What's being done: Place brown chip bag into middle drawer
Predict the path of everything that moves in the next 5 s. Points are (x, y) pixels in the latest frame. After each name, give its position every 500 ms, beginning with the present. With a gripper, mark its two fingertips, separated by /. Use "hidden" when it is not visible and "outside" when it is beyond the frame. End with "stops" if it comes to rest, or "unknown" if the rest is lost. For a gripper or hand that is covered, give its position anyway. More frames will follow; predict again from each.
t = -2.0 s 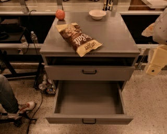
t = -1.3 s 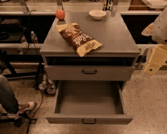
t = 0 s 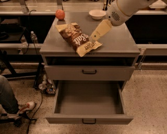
brown chip bag: (78, 39) (78, 39) (78, 39) (78, 39) (78, 39) (80, 36) (83, 36) (88, 42) (93, 48) (97, 57) (99, 73)
robot gripper: (91, 41)/(106, 16) (86, 46)/(99, 21) (81, 48)/(93, 26) (76, 50)/(88, 30) (72, 52)/(82, 34) (78, 47)/(82, 41) (86, 44)/(88, 41) (91, 49)/(93, 46) (96, 54)/(98, 51) (101, 62)/(103, 59) (104, 76)/(106, 73)

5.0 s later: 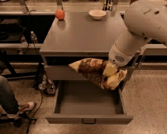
brown chip bag: (99, 73) (97, 80) (96, 85) (95, 91) (96, 94) (95, 94) (95, 94) (95, 96) (95, 95) (93, 97) (90, 99)
robot gripper: (104, 76)/(106, 73) (103, 83)/(104, 80) (102, 87)/(104, 84) (100, 94)/(102, 90) (99, 96)/(101, 93) (98, 96)/(100, 93) (97, 96)/(99, 93) (96, 98)/(98, 96) (96, 98)/(98, 96) (94, 100)/(96, 97) (92, 102)/(94, 99)

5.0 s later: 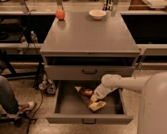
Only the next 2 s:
brown chip bag: (90, 99) (90, 99) (91, 99) (90, 102) (90, 102)
robot gripper: (92, 102)/(94, 99) (92, 102)/(94, 99) (92, 102)/(94, 99) (90, 103)/(96, 94) (93, 103)/(102, 90)

